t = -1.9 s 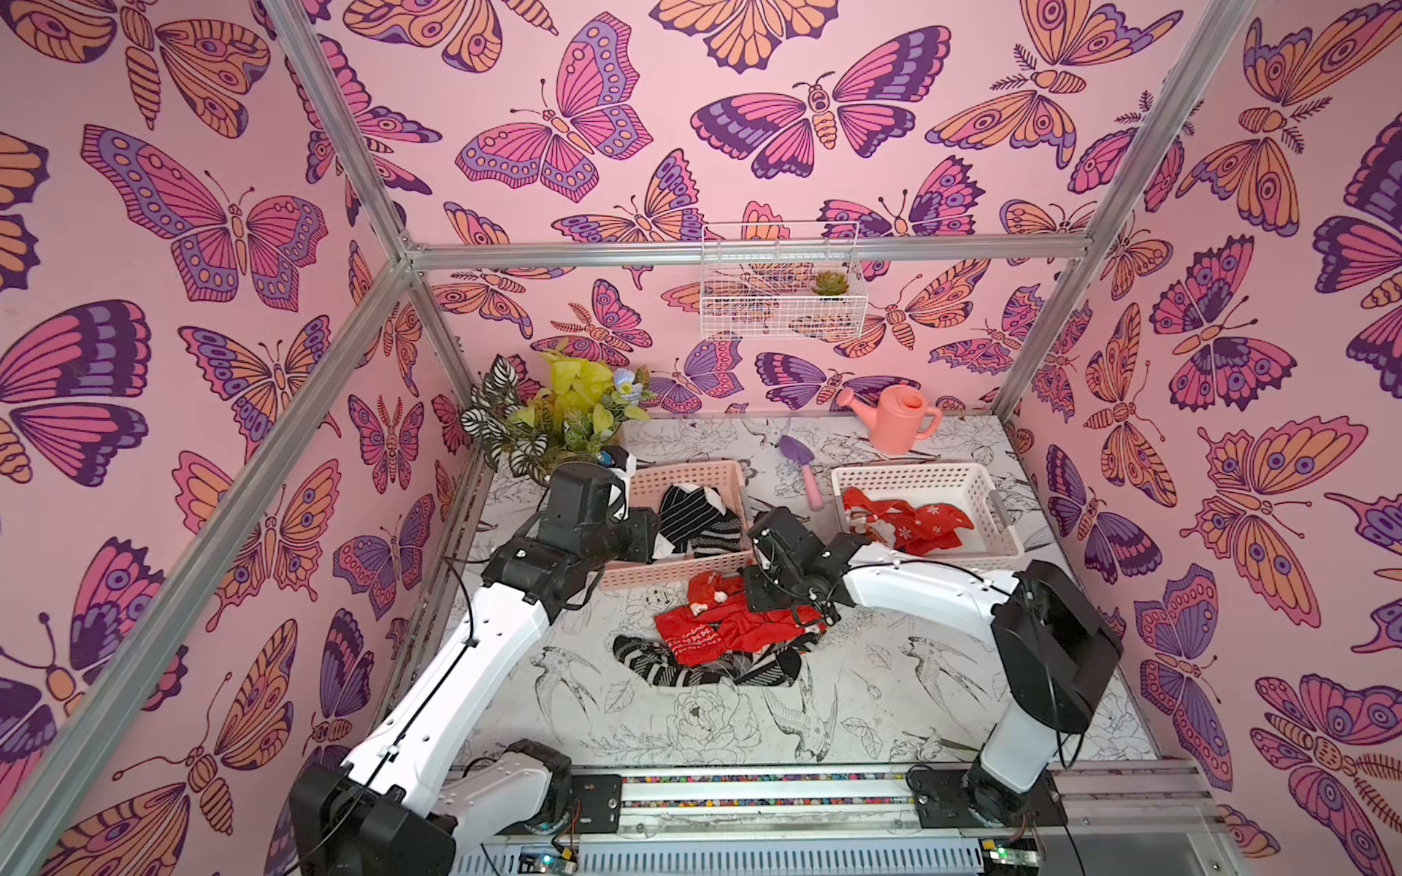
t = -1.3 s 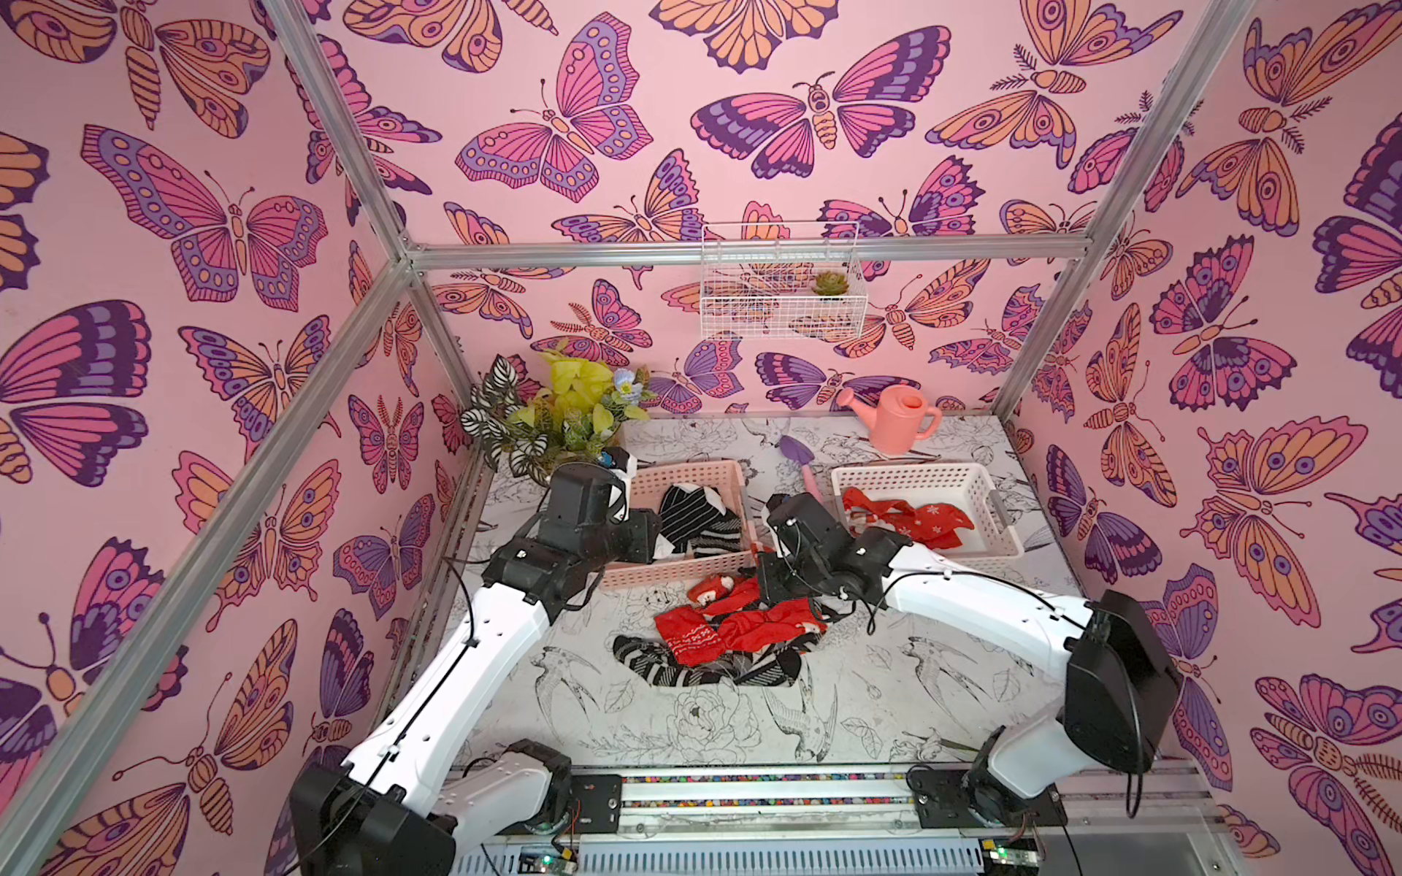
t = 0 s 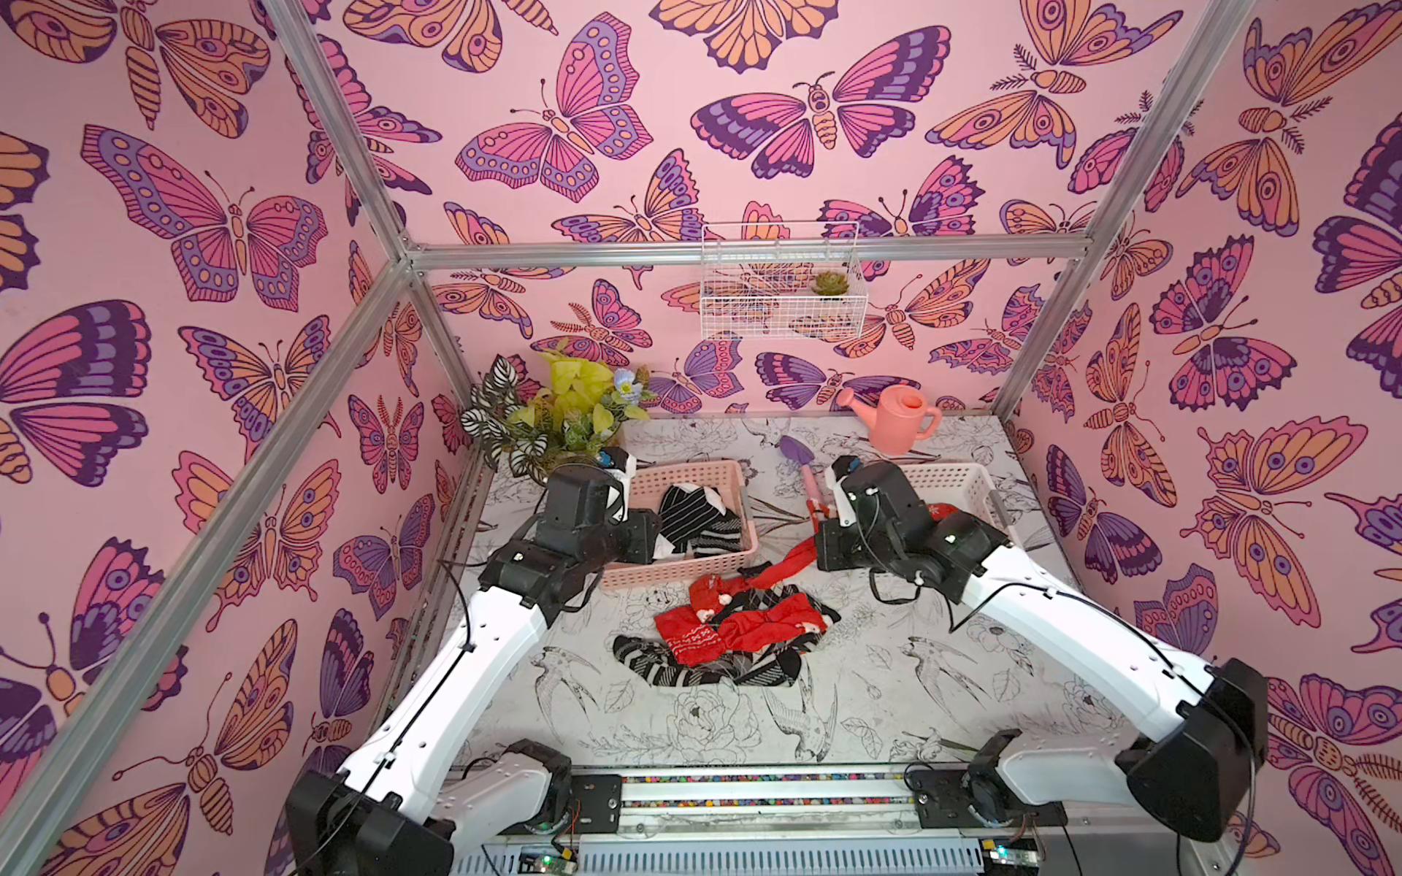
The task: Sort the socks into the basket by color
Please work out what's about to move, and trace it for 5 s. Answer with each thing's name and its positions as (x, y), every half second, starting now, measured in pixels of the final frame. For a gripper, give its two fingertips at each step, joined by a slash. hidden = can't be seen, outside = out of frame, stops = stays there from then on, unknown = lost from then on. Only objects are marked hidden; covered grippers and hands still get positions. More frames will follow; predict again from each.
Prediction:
long red sock with white trim: (773, 572) (847, 531) (883, 517) (895, 522) stops
robot's right gripper: (816, 540)/(816, 540) (886, 498)/(886, 498) (934, 493)/(934, 493) (944, 500)/(944, 500) (946, 510)/(946, 510) (941, 531)/(941, 531) (938, 534)/(941, 536) (940, 527)/(945, 530) (941, 524)/(950, 530) (937, 522)/(950, 529) (933, 515)/(946, 522)

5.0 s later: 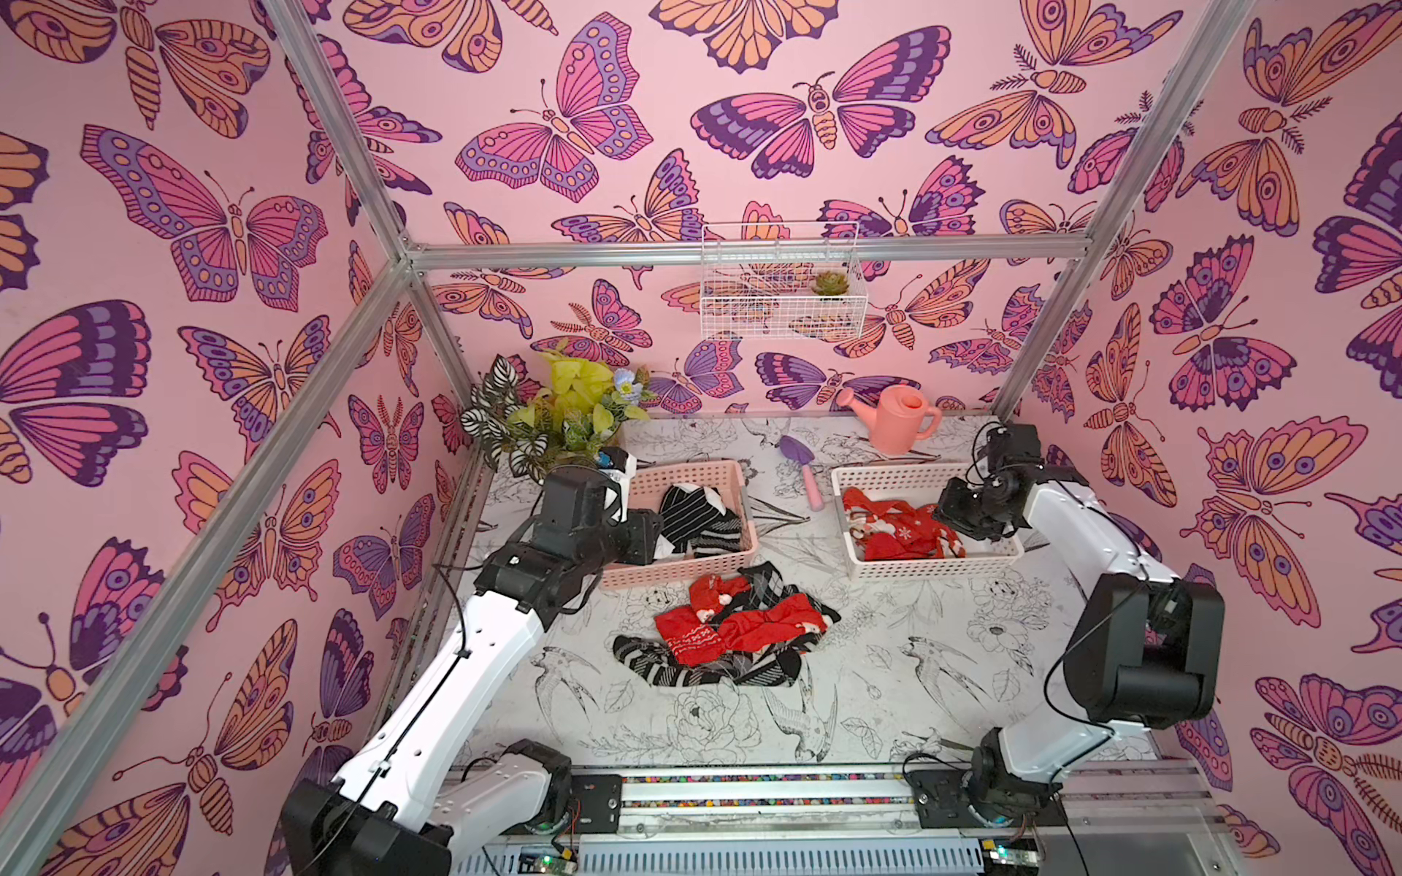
robot's right gripper: (933, 515)/(946, 522) (867, 512)/(881, 515) (782, 571)/(795, 569) (736, 603)/(752, 602) (715, 608)/(733, 607) (704, 605)/(724, 604) (707, 605)/(728, 603) (702, 603)/(723, 600) (705, 602)/(712, 601) (708, 603)/(708, 603) (724, 585)/(724, 585)

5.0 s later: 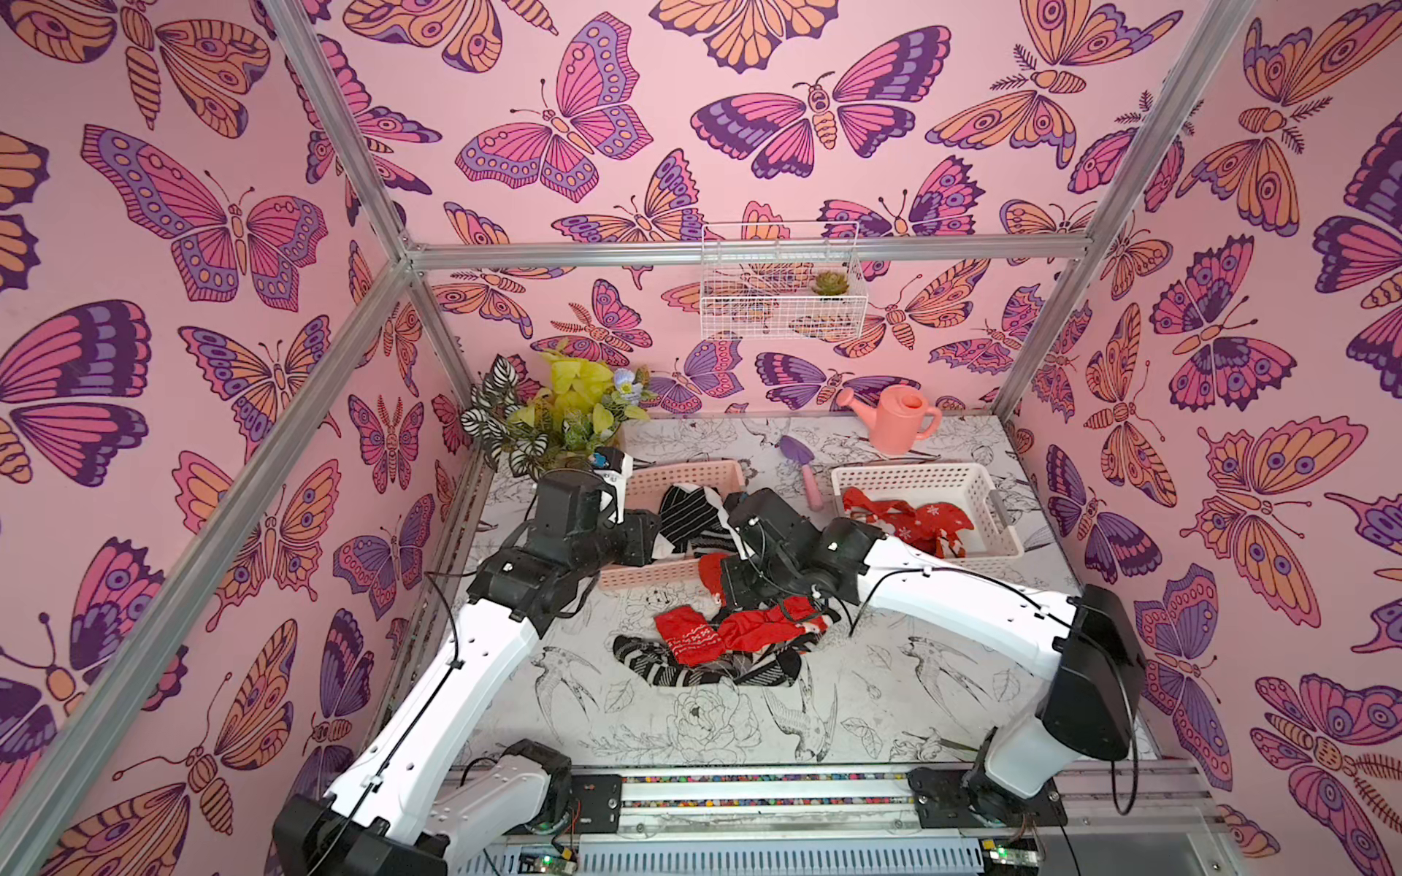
red Christmas sock: (719, 578) (754, 556) (804, 526) (874, 502) (935, 506) (953, 512) (949, 519) (941, 524) (925, 523) (915, 520) (914, 521)
robot's right gripper: (724, 585)/(724, 585) (765, 540)/(765, 540) (818, 511)/(818, 511) (892, 478)/(892, 478) (956, 464)/(956, 464) (985, 472)/(985, 472) (977, 489)/(977, 489) (955, 493)/(955, 493) (936, 516)/(936, 516) (924, 528)/(928, 529) (934, 516)/(947, 521)

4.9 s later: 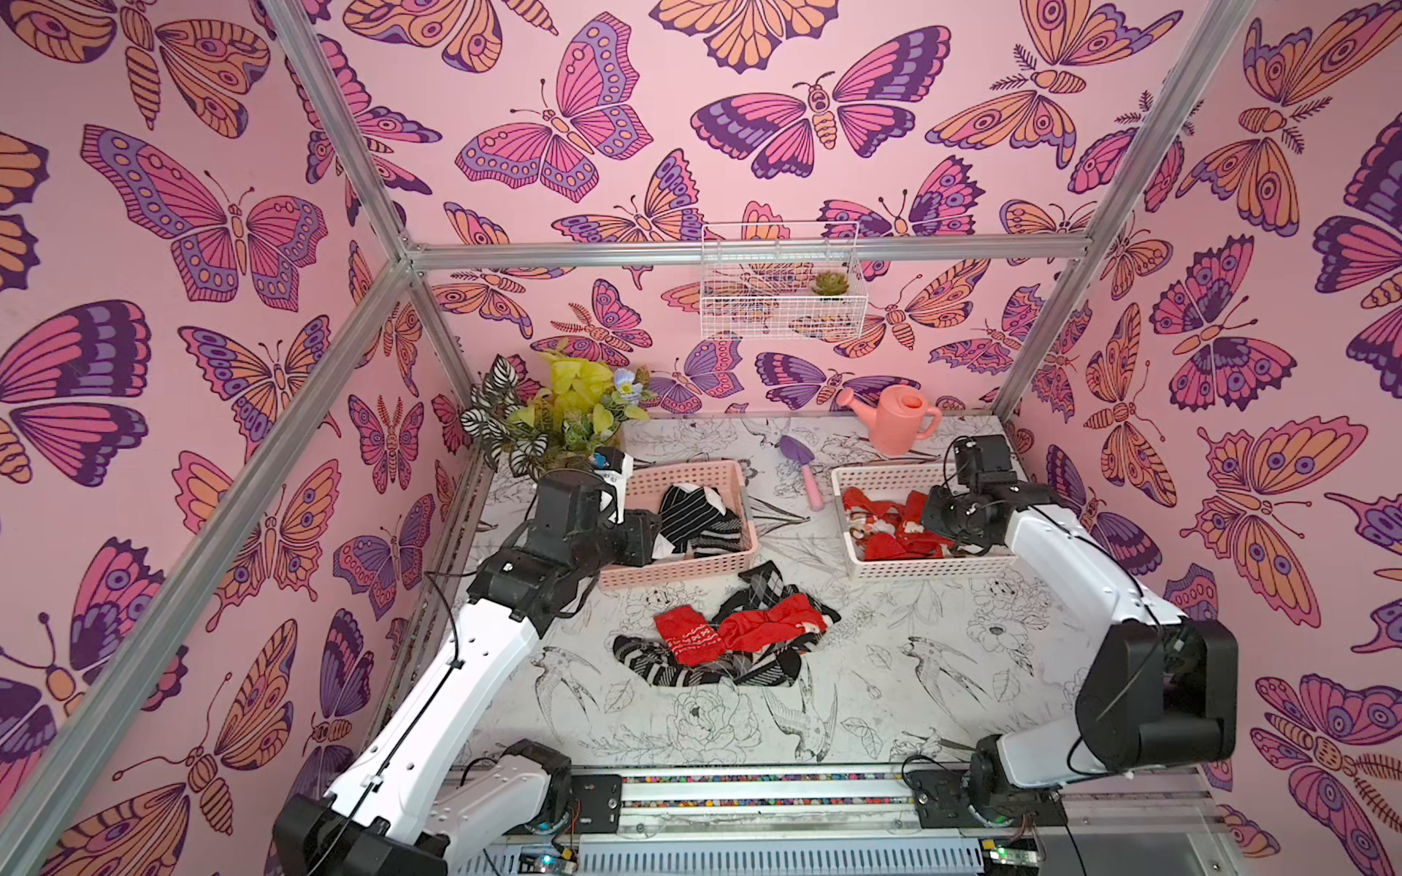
red patterned sock: (769, 624) (769, 624) (769, 624) (769, 624) hidden hidden hidden hidden (764, 621) (781, 601) (819, 562)
robot's right gripper: (930, 518)/(942, 522) (926, 523)/(939, 527) (827, 568)/(840, 566) (773, 628)/(785, 624) (742, 641)/(758, 635) (735, 643)/(753, 637) (744, 645)/(749, 643) (749, 641)/(749, 641) (758, 622)/(758, 622) (784, 595)/(784, 595) (825, 556)/(825, 556)

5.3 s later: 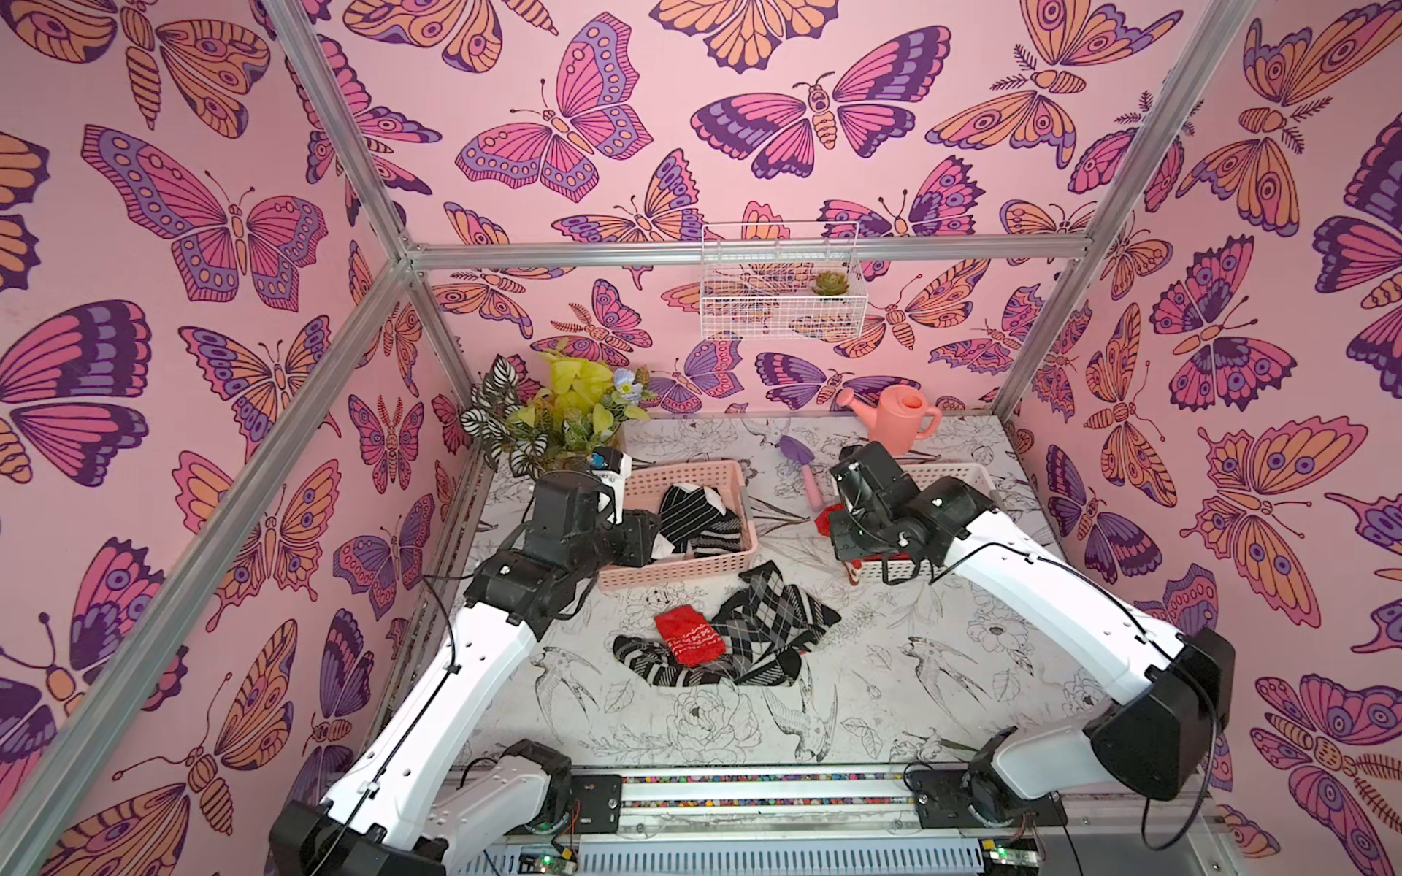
red patterned sock: (841, 539) (889, 493) (938, 491) (944, 512) (942, 521) (935, 527) stops
robot's right gripper: (847, 534)/(847, 534) (899, 488)/(899, 488) (942, 470)/(942, 470) (957, 478)/(957, 478) (954, 492)/(954, 492) (932, 507)/(932, 507) (905, 506)/(905, 506) (890, 507)/(890, 507) (886, 504)/(898, 508) (899, 493)/(912, 498) (903, 500)/(917, 505)

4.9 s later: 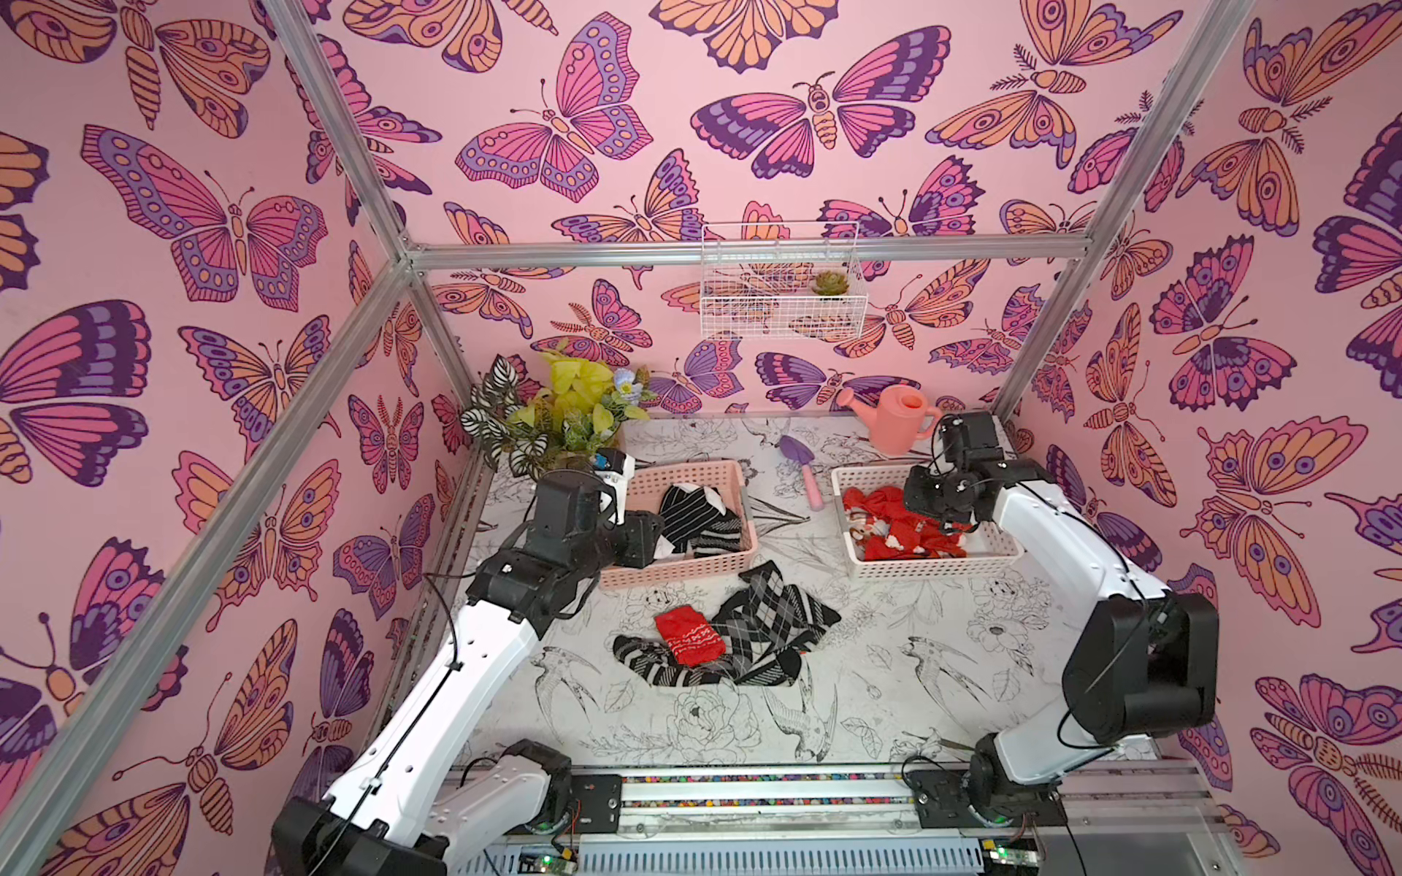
robot's left gripper: (639, 520)/(663, 523) (644, 526)/(668, 528) (658, 578)/(686, 581) (657, 633)/(688, 632) (652, 652)/(683, 647) (664, 652)/(693, 644) (669, 654)/(696, 645) (666, 657)/(690, 648) (674, 651)/(695, 642) (681, 648)/(694, 644) (690, 640)/(693, 639)
robot's right gripper: (903, 498)/(917, 502) (895, 509)/(910, 513) (881, 514)/(896, 517) (876, 528)/(891, 531) stops

